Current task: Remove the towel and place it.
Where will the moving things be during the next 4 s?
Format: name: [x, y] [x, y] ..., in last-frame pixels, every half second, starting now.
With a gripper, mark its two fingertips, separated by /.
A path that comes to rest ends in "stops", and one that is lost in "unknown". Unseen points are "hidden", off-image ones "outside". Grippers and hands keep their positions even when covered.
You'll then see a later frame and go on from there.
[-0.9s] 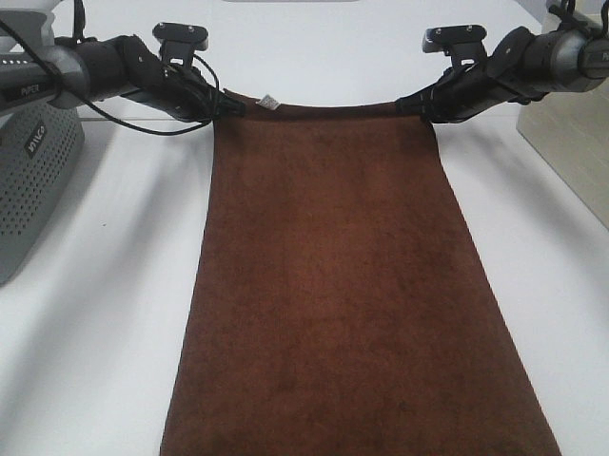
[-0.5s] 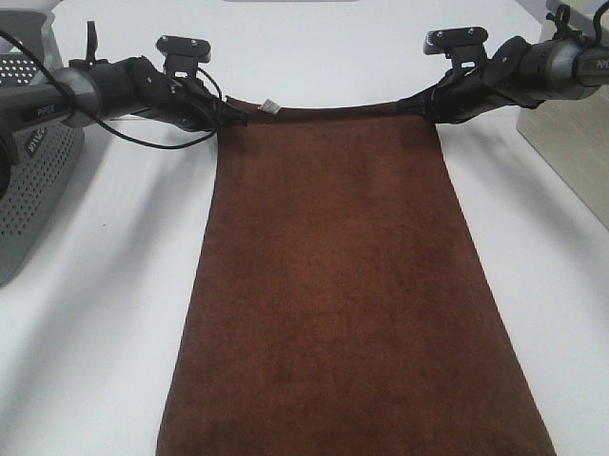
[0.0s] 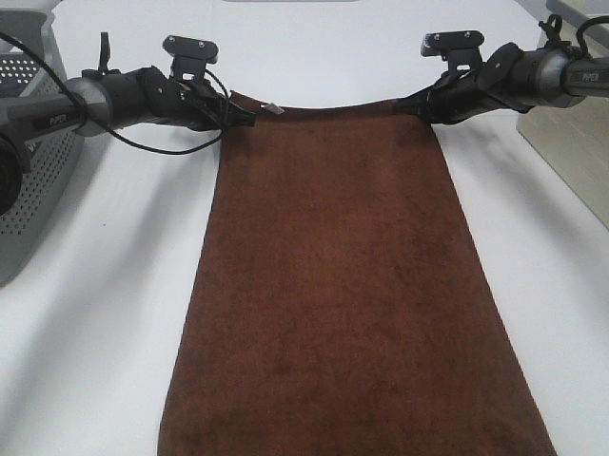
left gripper: [255, 117]/[254, 123] [254, 117]/[253, 124] [242, 93]/[251, 113] [241, 36]/[240, 63] outside outside outside outside outside
right gripper: [396, 105]/[398, 110] [393, 107]/[402, 119] [393, 103]/[409, 118] [410, 35]/[460, 32] outside outside outside outside outside

